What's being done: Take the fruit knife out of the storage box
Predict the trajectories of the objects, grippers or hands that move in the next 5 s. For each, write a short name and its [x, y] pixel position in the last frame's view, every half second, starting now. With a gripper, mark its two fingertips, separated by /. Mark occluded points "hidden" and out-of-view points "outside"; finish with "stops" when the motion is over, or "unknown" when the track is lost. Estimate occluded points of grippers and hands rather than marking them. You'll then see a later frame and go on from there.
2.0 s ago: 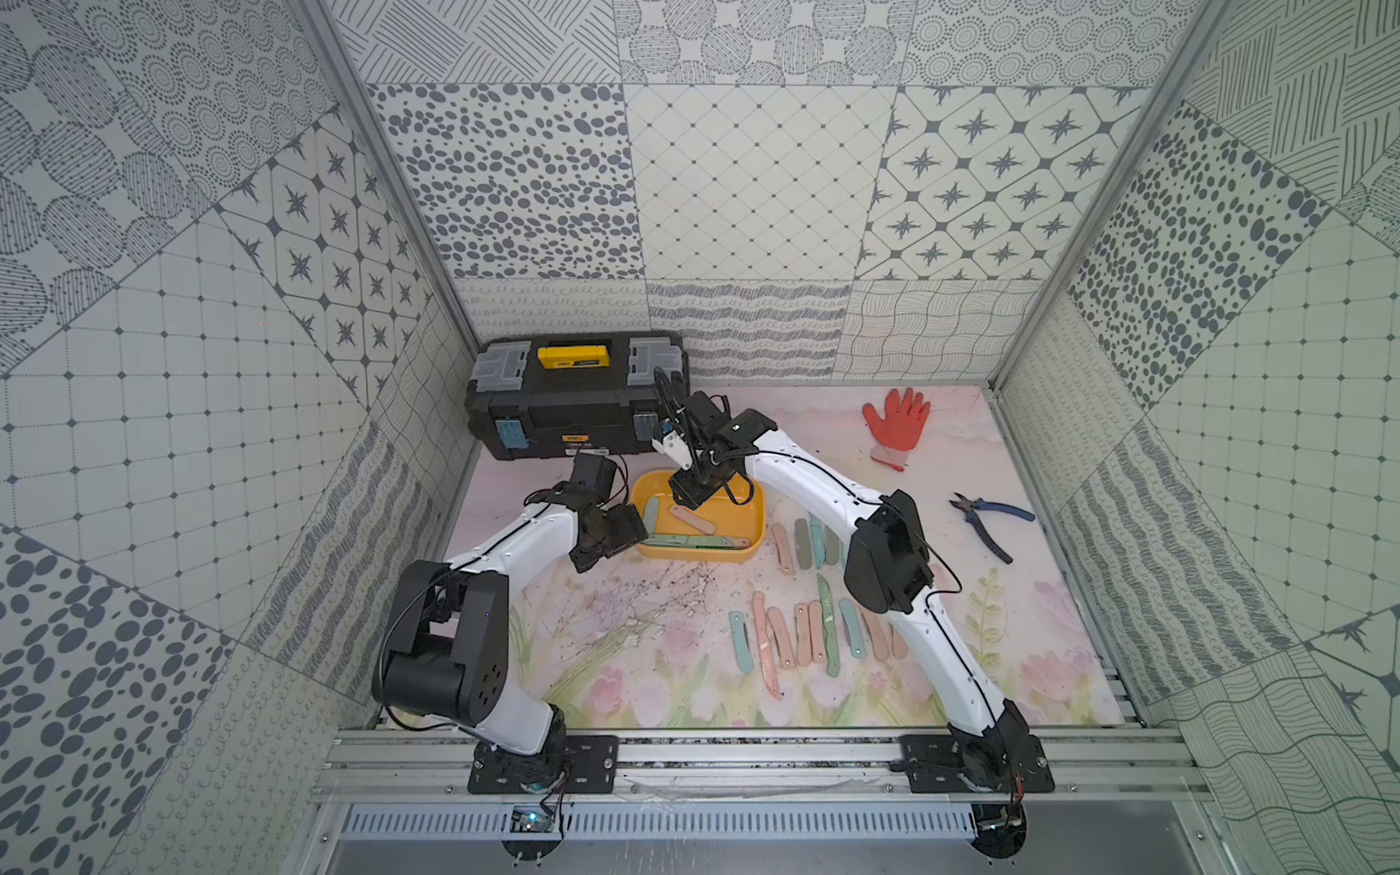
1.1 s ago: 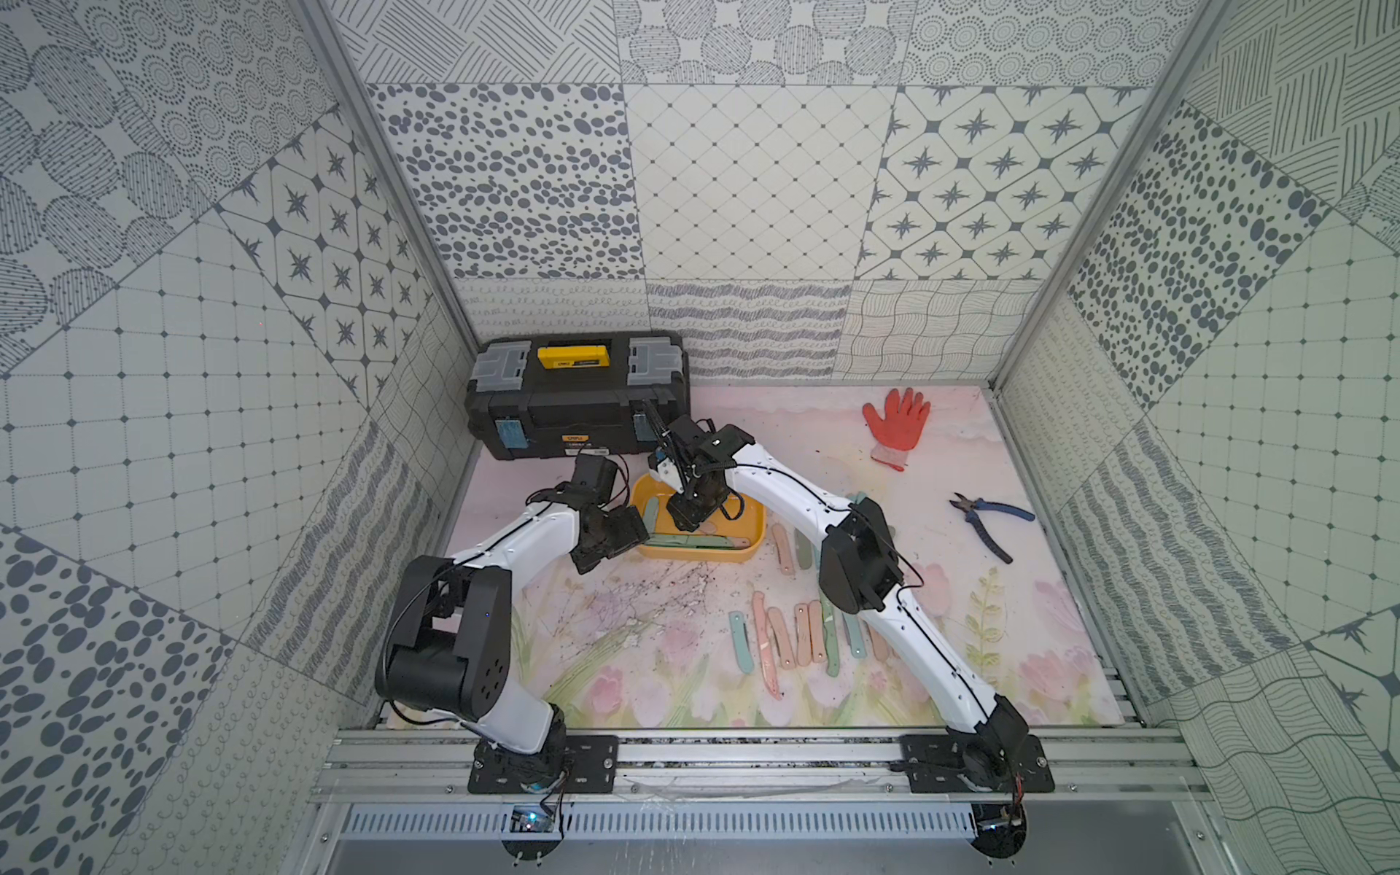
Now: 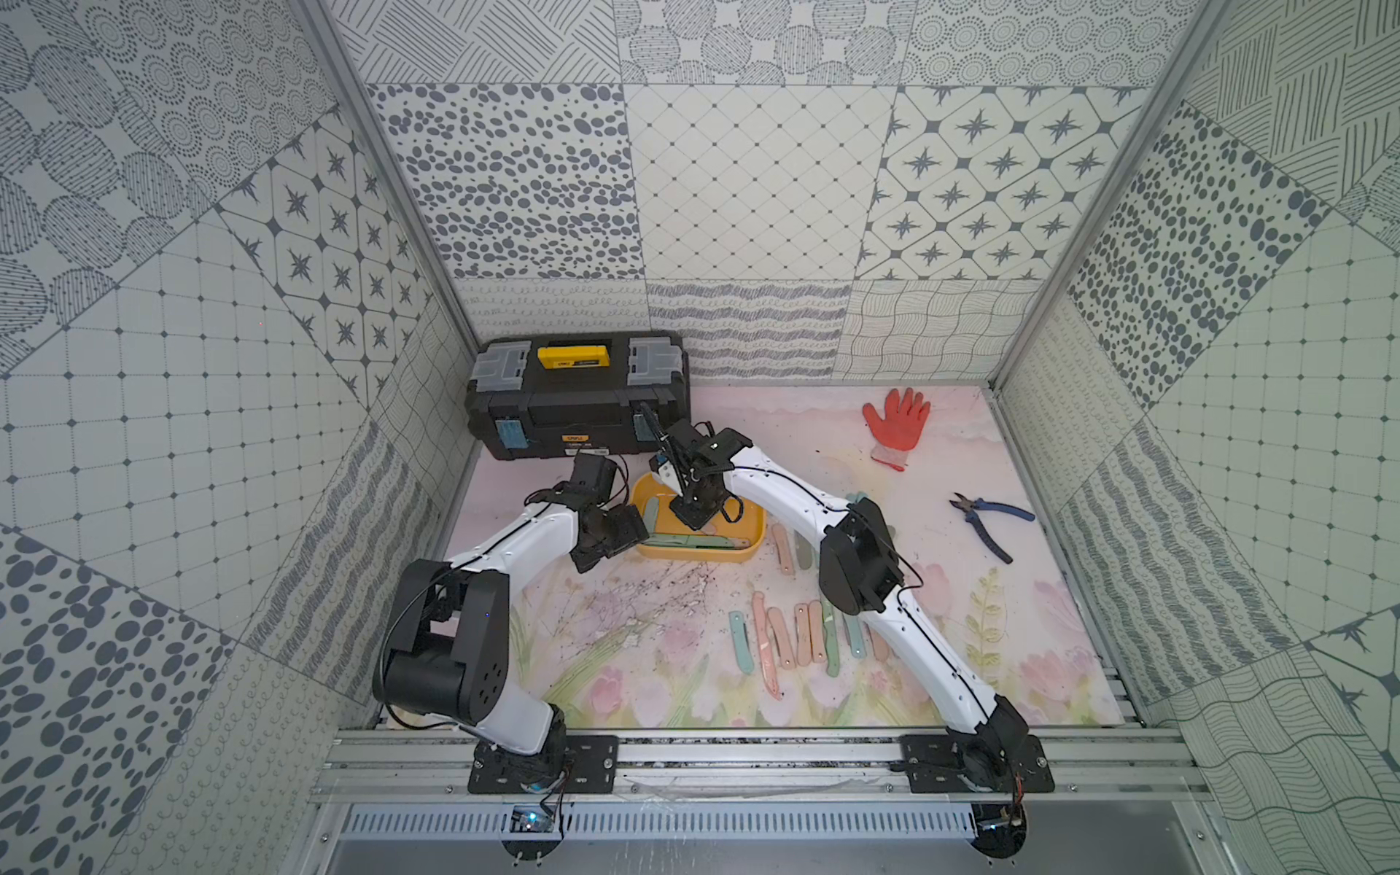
pink folding knife: [693, 521] [700, 512] hidden hidden hidden hidden [899, 549] stops
robot's left gripper: [602, 551]/[642, 531] [602, 551]/[642, 531] [602, 551]/[642, 531] [602, 551]/[642, 531] [602, 552]/[642, 532] [602, 552]/[642, 532] [602, 552]/[642, 532] [602, 552]/[642, 532] [603, 549]/[644, 528] [615, 513]/[659, 495] [653, 483]/[692, 477]
robot's right gripper: [689, 521]/[696, 515] [692, 512]/[698, 506] [693, 502]/[701, 496] [723, 482]/[732, 477] [825, 512]/[836, 510] [894, 546]/[904, 548] [896, 555]/[905, 558] [896, 549]/[905, 551] [890, 545]/[912, 550] [868, 509]/[894, 511] [820, 485]/[844, 484]

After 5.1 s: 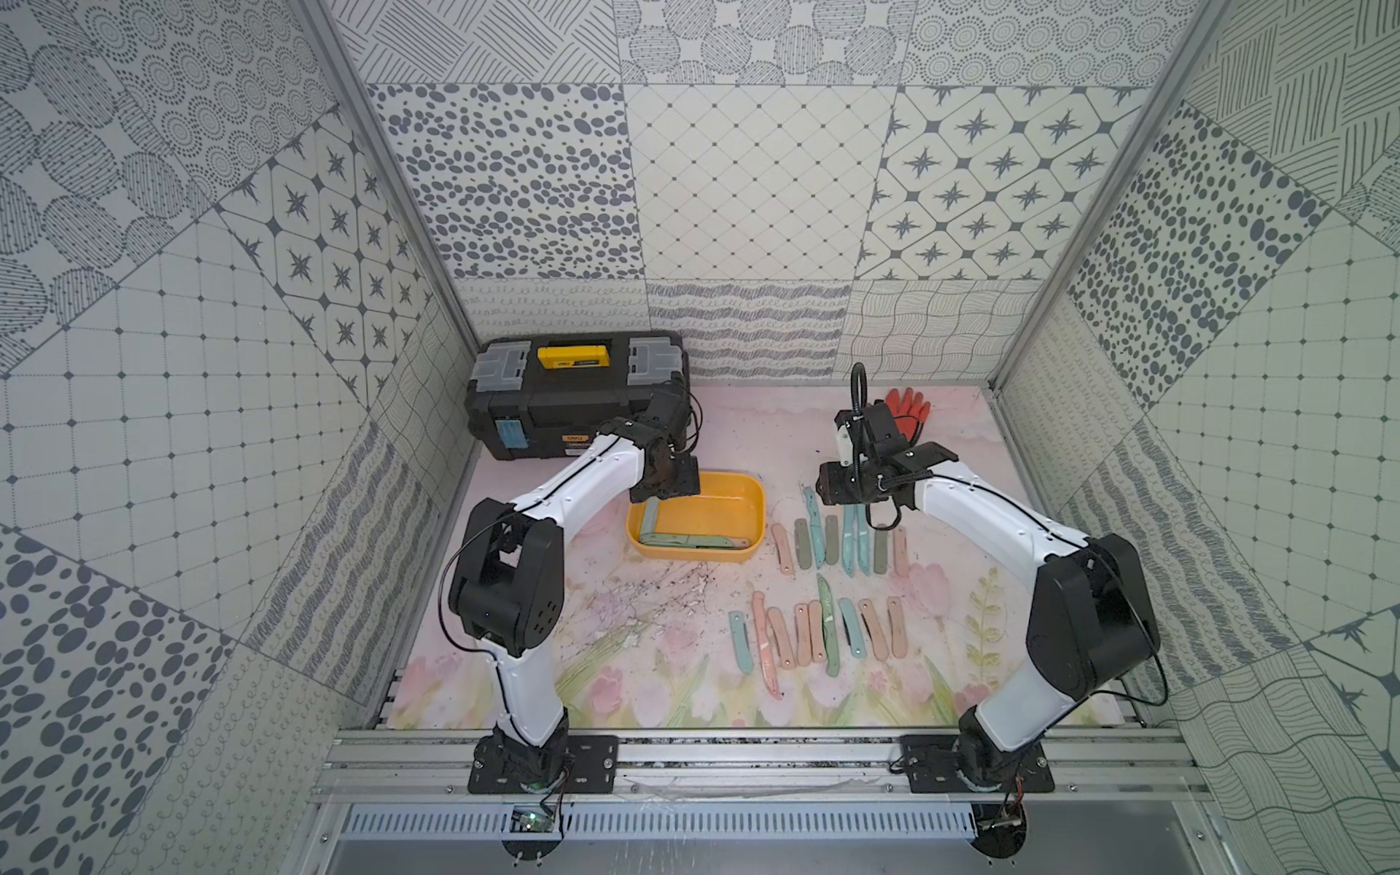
robot's left gripper: [655, 486]/[693, 481] [651, 509]/[682, 507] [650, 522]/[679, 521] [662, 516]/[686, 514] [660, 503]/[694, 498] [656, 511]/[682, 508] stops

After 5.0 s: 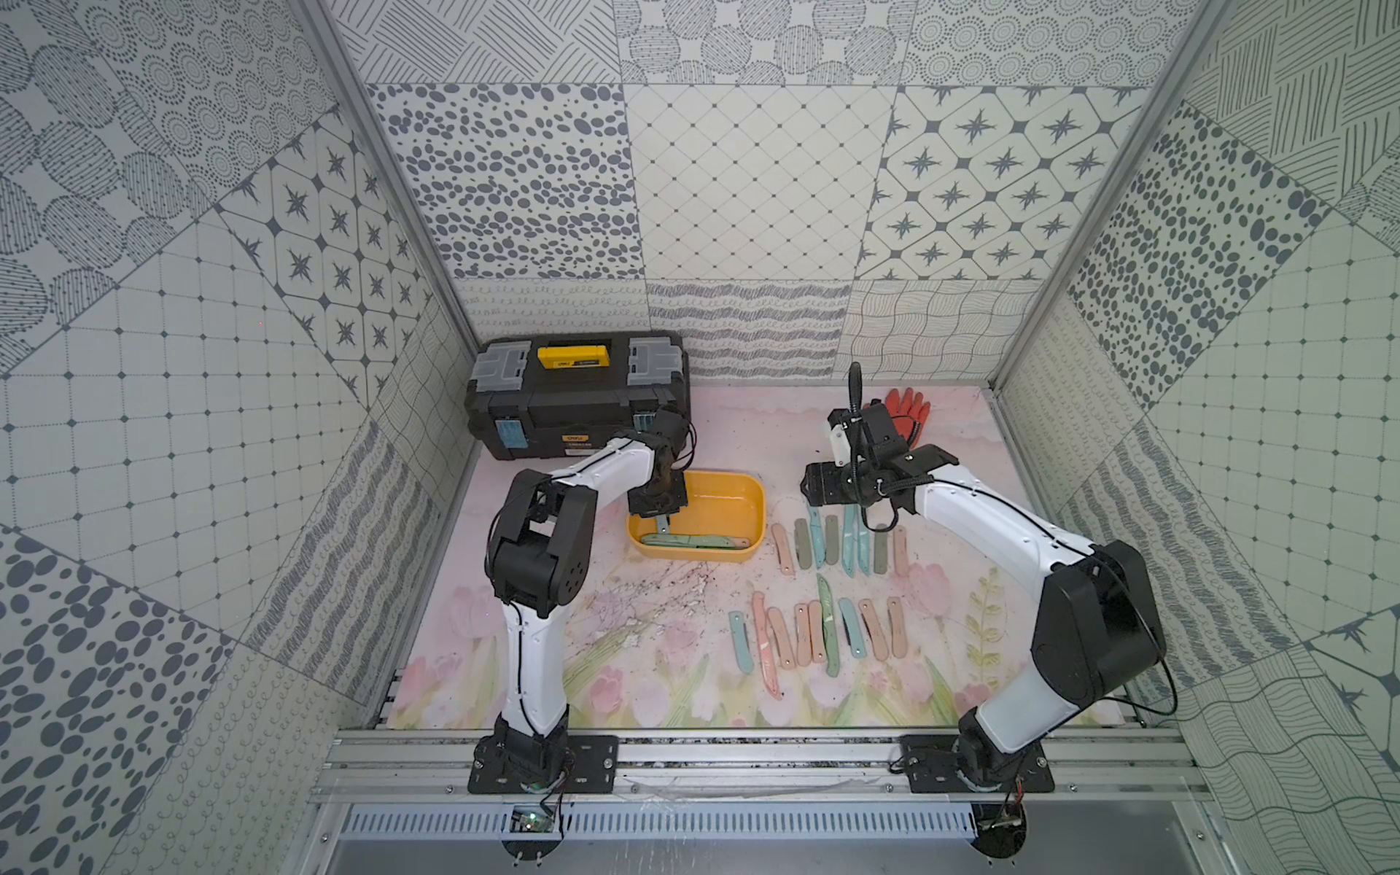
short teal folding knife: [663, 518] [665, 511] [668, 502] [672, 529] [682, 601] [700, 640] [720, 643] stops
robot's left gripper: [661, 507]/[672, 505] [663, 501]/[673, 499] [666, 478]/[677, 476] [665, 518]/[676, 516] [676, 599]/[688, 599] [707, 626]/[719, 626] [725, 633]/[737, 633] [717, 638]/[729, 637] [701, 629]/[734, 626] [638, 540]/[668, 526] [610, 520]/[637, 506]
robot's right gripper: [801, 488]/[838, 485] [801, 488]/[838, 485] [802, 487]/[839, 484] [807, 481]/[852, 477] [815, 486]/[865, 482] [814, 498]/[865, 494] [810, 503]/[860, 497] [808, 502]/[859, 497] [806, 503]/[856, 497] [729, 487]/[771, 466] [670, 513]/[700, 492]

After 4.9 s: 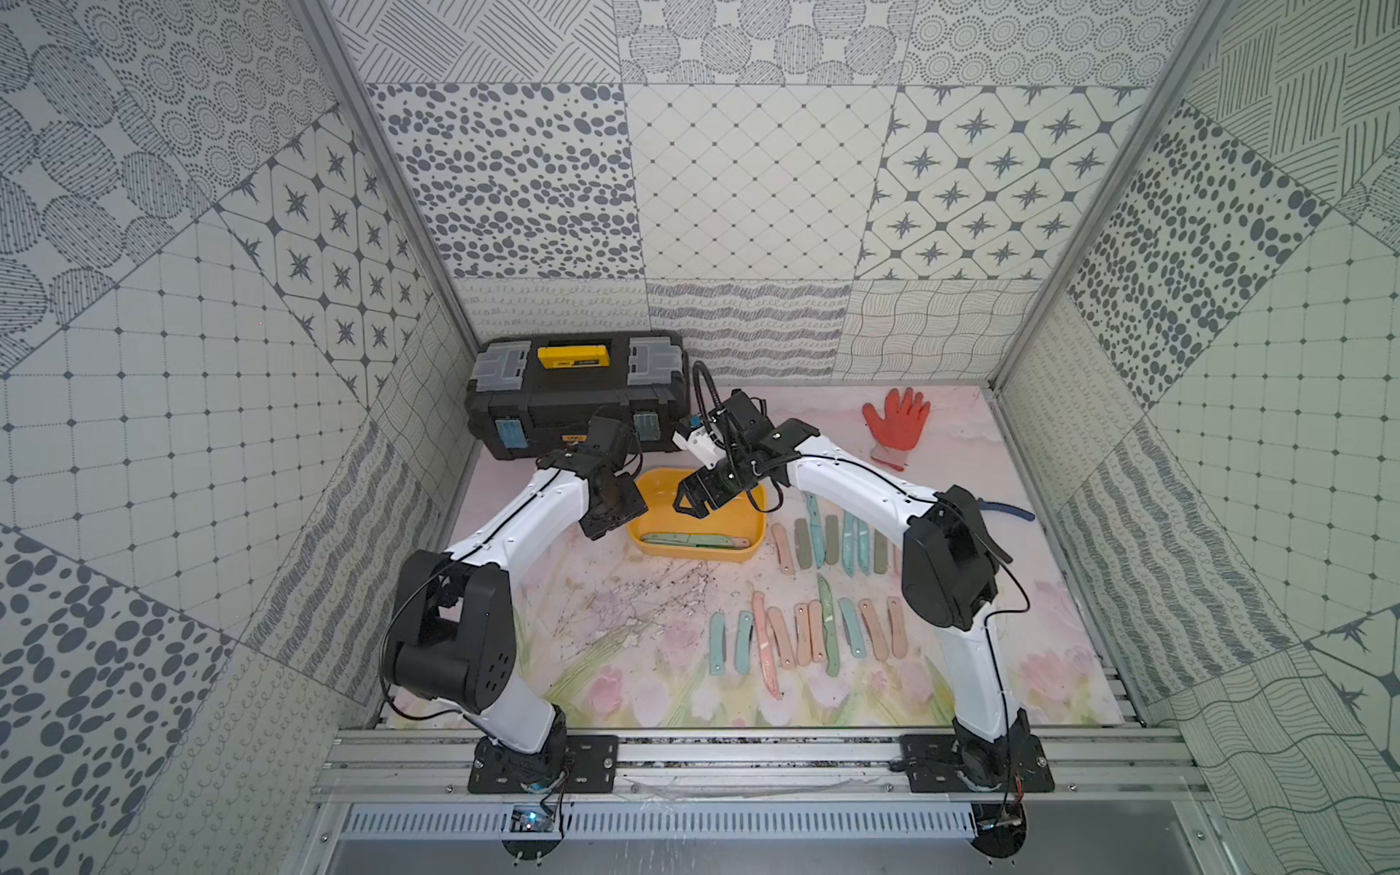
long green fruit knife: [691, 540] [691, 540] [691, 540] [690, 537] [689, 532] [690, 534] [691, 540] [689, 525] stops
robot's right gripper: [675, 508]/[706, 487] [666, 544]/[692, 522] [663, 552]/[683, 534] [659, 549]/[682, 530] [677, 491]/[683, 487] [694, 545]/[694, 545] [698, 558]/[698, 557] [702, 538]/[703, 538] [703, 512]/[704, 512] [689, 516]/[706, 498] [691, 525]/[707, 505]

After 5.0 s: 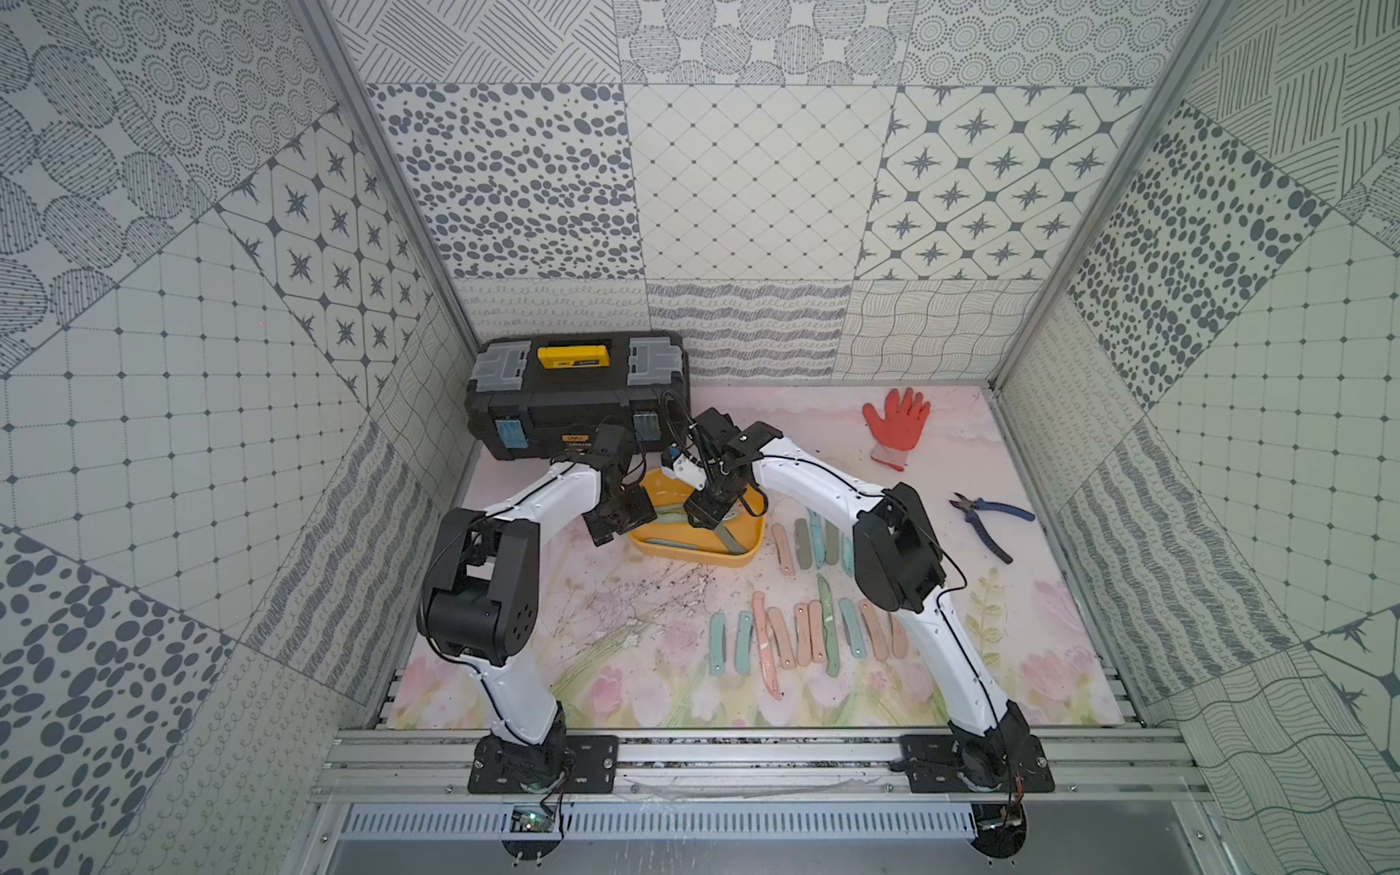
robot's right gripper: [691, 525]/[707, 505] [688, 527]/[701, 508] [695, 521]/[697, 517] [695, 523]/[703, 511] [716, 518]/[725, 508] [722, 518]/[731, 508] [681, 498]/[693, 482] [680, 517]/[694, 496] stops

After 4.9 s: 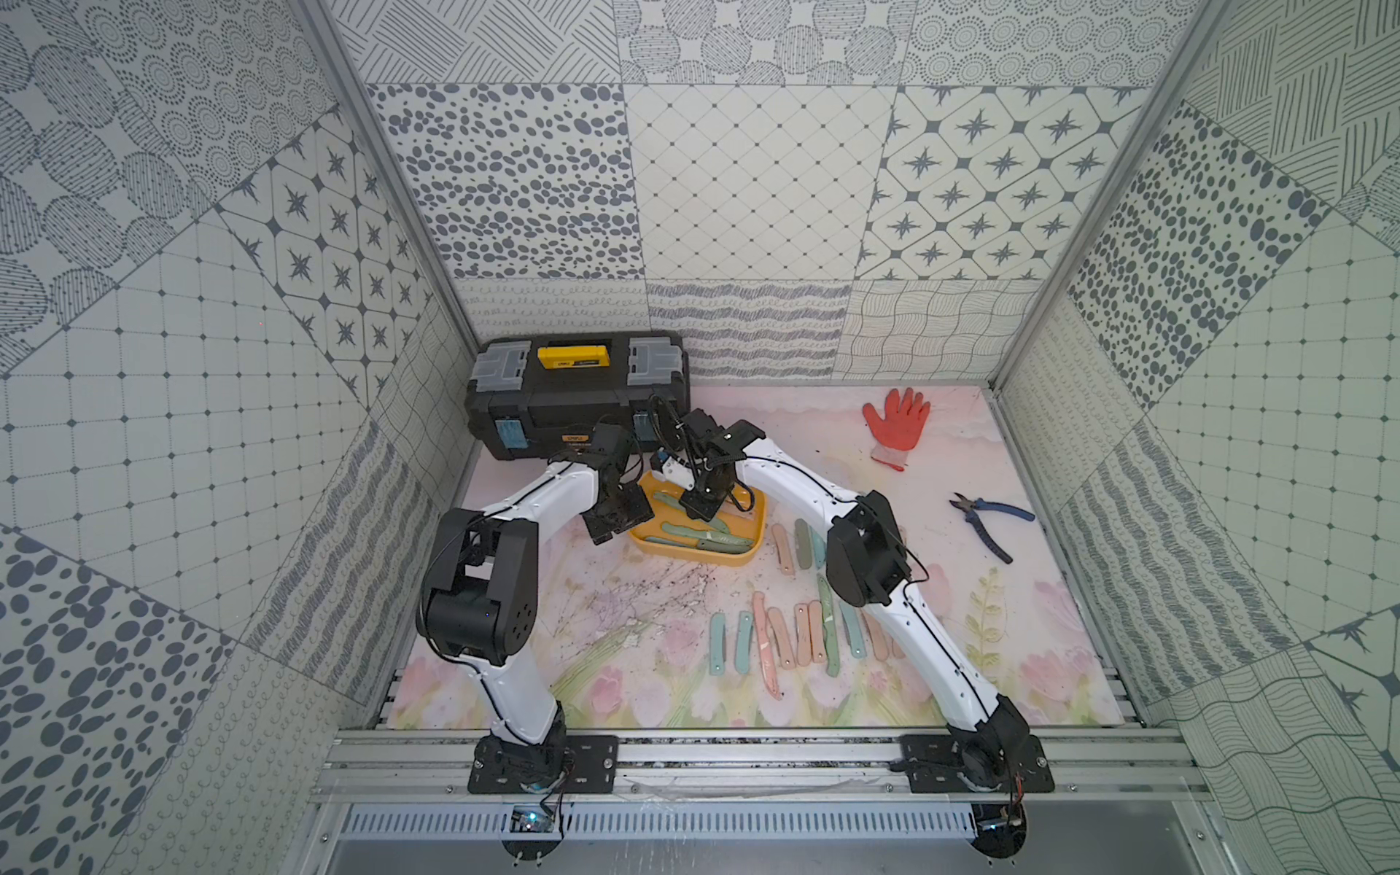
long green fruit knife: [696, 514] [692, 496] [725, 475] [814, 493] [897, 534] [919, 547] [919, 556] [919, 556] [919, 556] [919, 556] hidden
robot's right gripper: [689, 516]/[694, 510] [686, 501]/[691, 494] [709, 472]/[715, 466] [797, 487]/[805, 484] [891, 533]/[901, 533] [917, 548]/[926, 549] [917, 553]/[926, 553] [913, 551]/[933, 552] [866, 470]/[896, 466] [721, 460]/[749, 437] [700, 516]/[722, 493]

